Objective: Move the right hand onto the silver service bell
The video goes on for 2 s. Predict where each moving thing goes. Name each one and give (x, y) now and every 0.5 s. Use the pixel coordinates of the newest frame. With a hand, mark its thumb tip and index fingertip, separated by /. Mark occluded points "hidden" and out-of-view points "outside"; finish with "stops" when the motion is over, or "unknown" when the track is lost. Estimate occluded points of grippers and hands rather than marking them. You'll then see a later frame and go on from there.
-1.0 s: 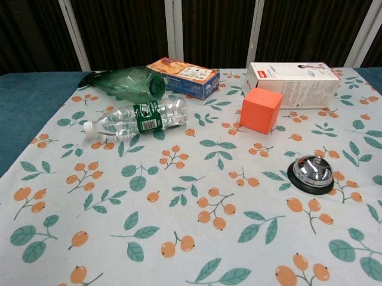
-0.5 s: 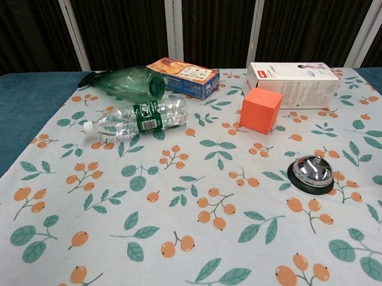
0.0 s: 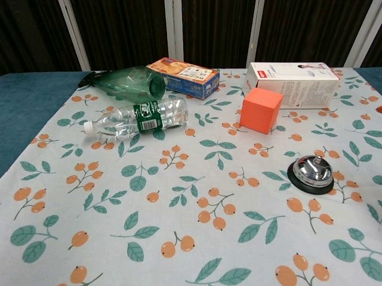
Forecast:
five-fingered robot hand with orange fingertips: (381, 146)/(376, 109) (362, 160)/(323, 134) (346, 175)/(304, 153) (342, 176)/(301, 155) (364, 153)/(327, 119)

